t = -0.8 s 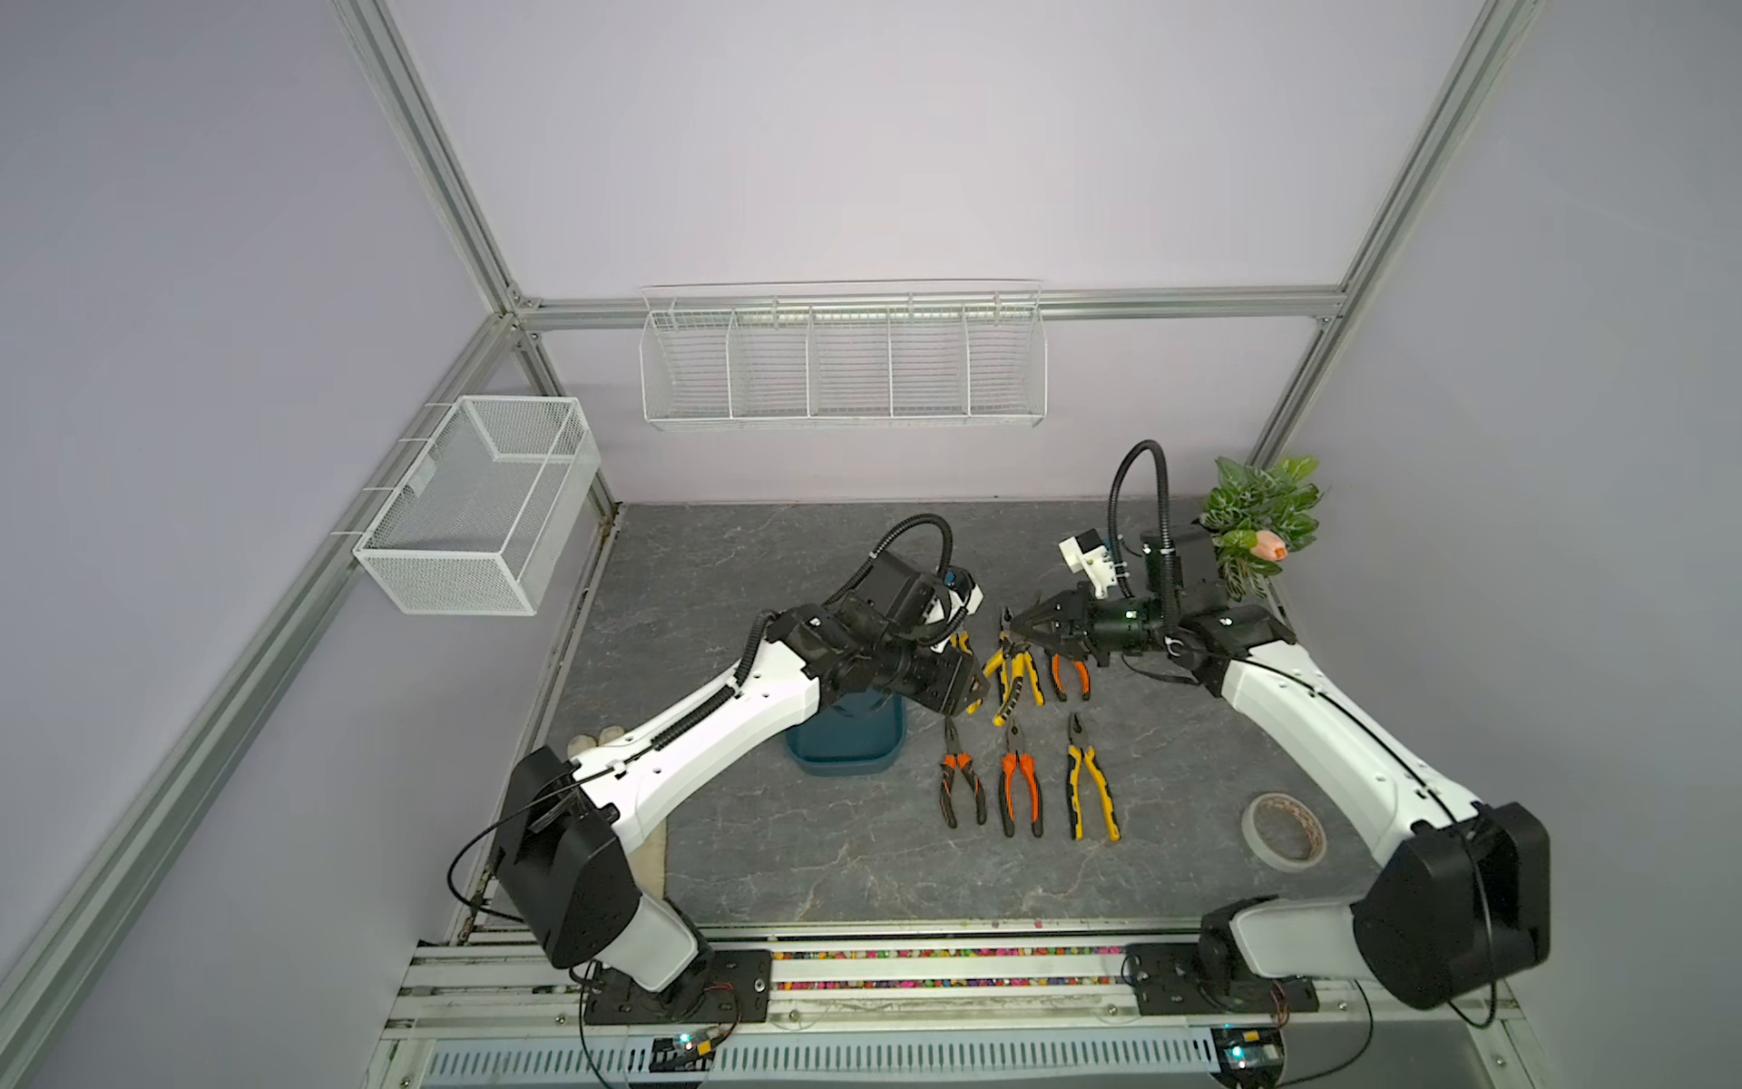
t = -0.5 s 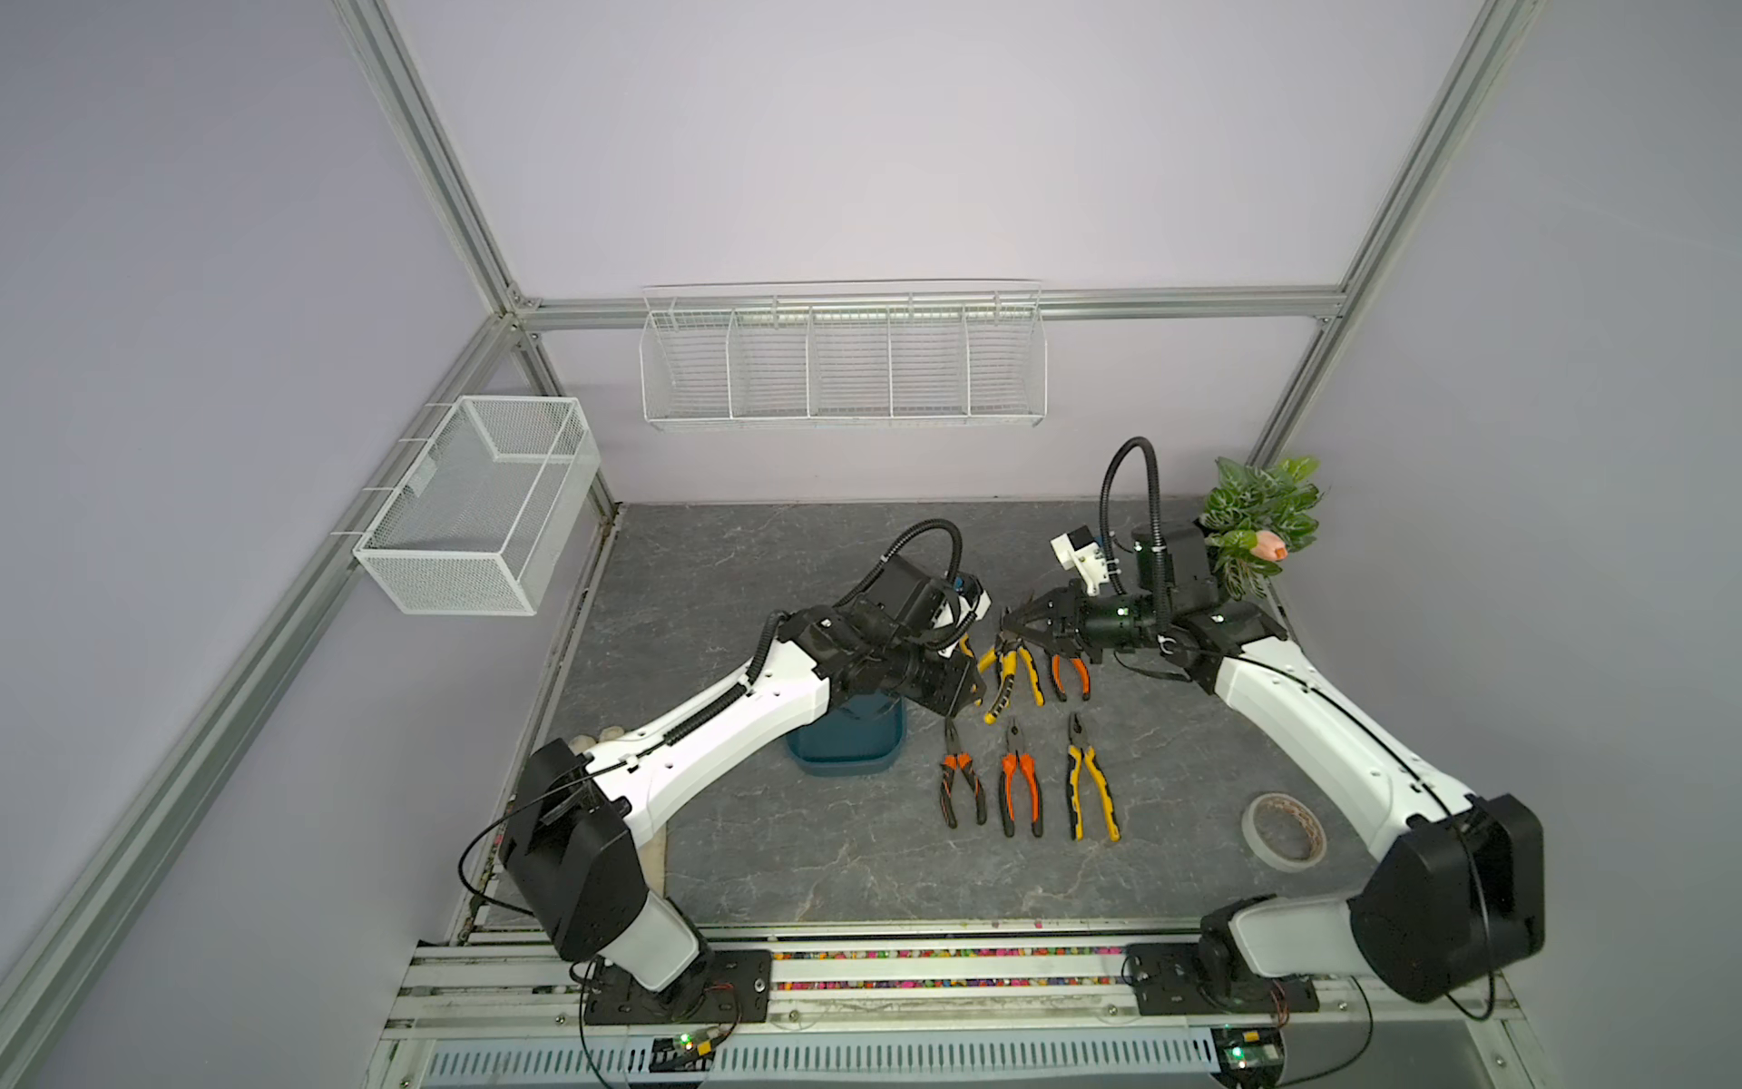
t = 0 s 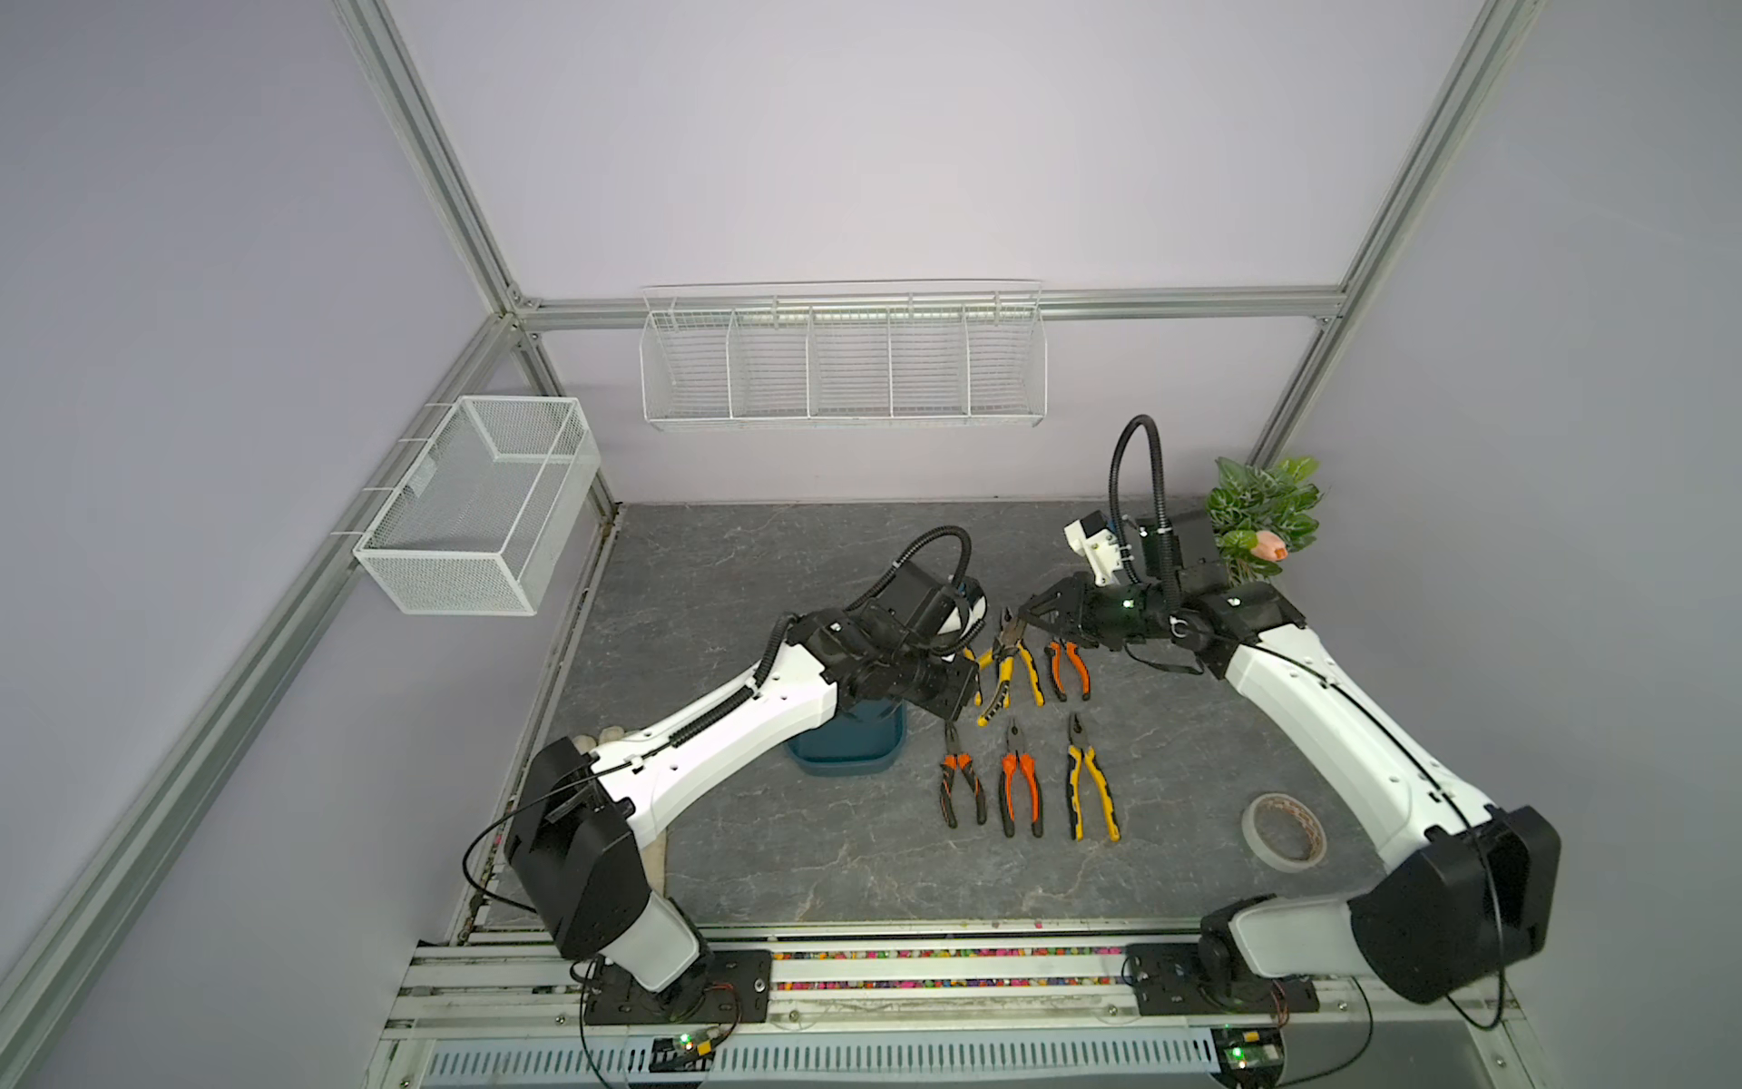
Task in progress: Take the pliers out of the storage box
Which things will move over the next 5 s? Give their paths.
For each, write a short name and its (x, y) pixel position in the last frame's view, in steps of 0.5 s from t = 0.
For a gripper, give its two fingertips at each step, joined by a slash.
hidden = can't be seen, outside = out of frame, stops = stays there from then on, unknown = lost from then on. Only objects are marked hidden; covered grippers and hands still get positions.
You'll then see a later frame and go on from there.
yellow and black long-nose pliers: (993, 678) (993, 683) hidden hidden hidden hidden hidden hidden hidden (1111, 692) (1138, 751)
robot's left gripper: (966, 687)/(972, 690) (956, 690)/(963, 694) (941, 663)/(946, 667) (954, 676)/(960, 681) (969, 690)/(976, 694) (985, 686)/(991, 689) (984, 681)/(990, 685) (984, 686)/(991, 689) (974, 674)/(1007, 692) (913, 640)/(952, 656) (911, 667)/(942, 682)
robot's right gripper: (1018, 614)/(1026, 618) (1015, 617)/(1045, 630) (1022, 642)/(1053, 669) (1024, 613)/(1045, 637) (1007, 623)/(1033, 648) (997, 657)/(1025, 683) (1019, 618)/(1051, 637) (1030, 628)/(1044, 634) (1039, 628)/(1051, 633) (1133, 639)/(1146, 643) (1139, 707)/(1153, 708)

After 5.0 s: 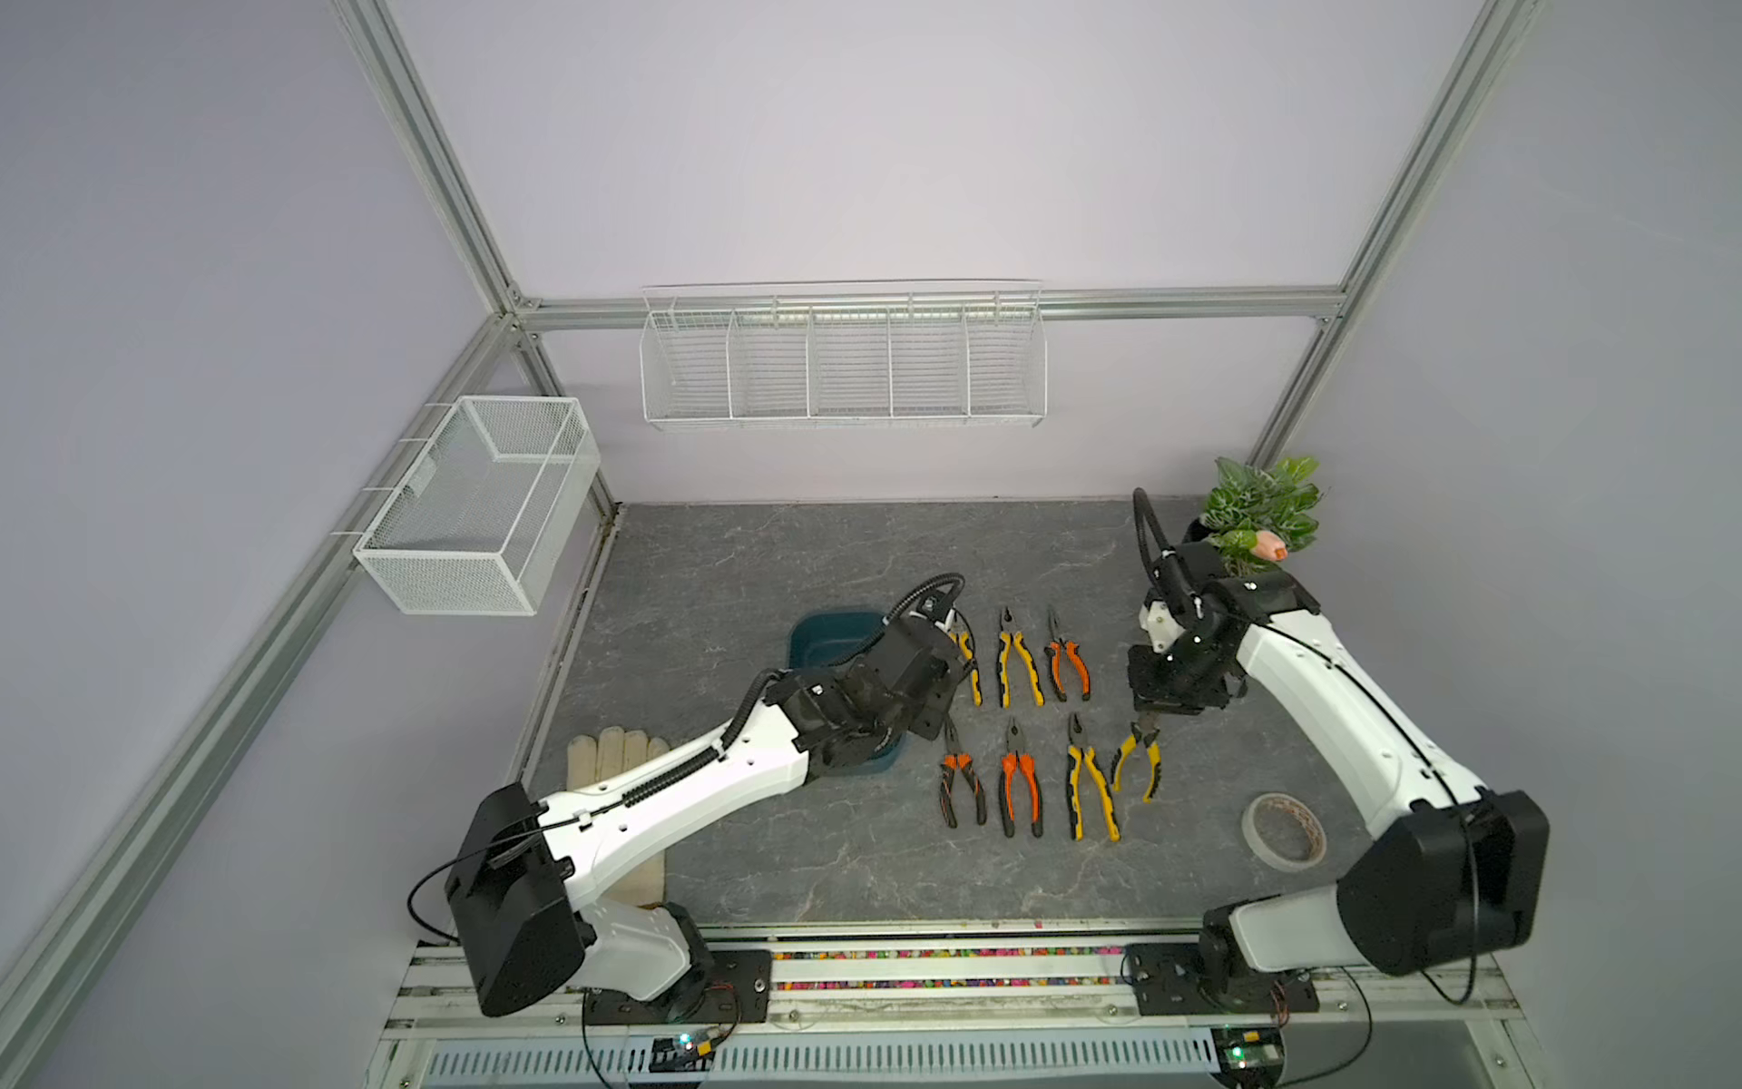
robot's left gripper: (911, 666)/(943, 680) (912, 677)/(941, 691) (913, 677)/(942, 691) (912, 677)/(942, 692) (910, 677)/(943, 692) (818, 634)/(892, 643) (699, 642)/(776, 620) (633, 684)/(706, 661) (656, 660)/(725, 646) stops
robot's right gripper: (1139, 706)/(1152, 708) (1130, 691)/(1143, 691) (1128, 699)/(1140, 699) (1123, 701)/(1136, 702) (1110, 698)/(1147, 699) (1127, 617)/(1192, 624) (1136, 678)/(1199, 684) (1136, 707)/(1199, 703) (1128, 672)/(1187, 670) (1132, 642)/(1192, 641) (1132, 643)/(1191, 642)

